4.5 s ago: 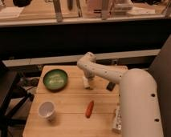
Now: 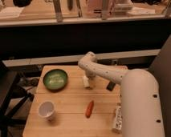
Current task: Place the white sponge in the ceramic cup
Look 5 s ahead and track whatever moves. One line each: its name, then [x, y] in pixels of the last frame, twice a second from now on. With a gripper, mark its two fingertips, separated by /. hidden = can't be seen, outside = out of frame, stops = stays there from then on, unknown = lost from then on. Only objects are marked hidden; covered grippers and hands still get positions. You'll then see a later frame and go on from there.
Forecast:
robot gripper: [88, 80]/[94, 80] [88, 80]/[94, 80] [88, 81]/[93, 80] [87, 81]/[92, 81] [86, 81]/[91, 81] [85, 81]/[90, 81] [84, 81]/[89, 81] [83, 82]/[89, 81] [82, 82]/[88, 81] [82, 82]/[87, 81] [81, 82]/[86, 81]

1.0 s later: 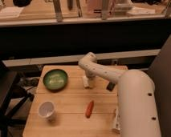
robot gripper: [88, 81]/[93, 80] [87, 81]/[92, 81] [86, 81]/[91, 81] [85, 81]/[90, 81] [84, 81]/[89, 81] [83, 82]/[89, 81] [82, 82]/[88, 81] [82, 82]/[87, 81] [81, 82]/[86, 81] [80, 82]/[85, 81] [78, 84]/[83, 82]

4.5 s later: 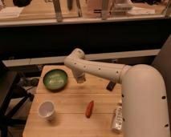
robot gripper: [80, 82]/[85, 81] [78, 84]/[83, 82] [76, 86]/[81, 84] [75, 88]/[80, 86] [73, 90]/[78, 88] [71, 92]/[76, 89] [70, 95]/[74, 91] [68, 97]/[72, 93] [66, 99]/[71, 95] [65, 101]/[69, 96] [63, 103]/[67, 98]

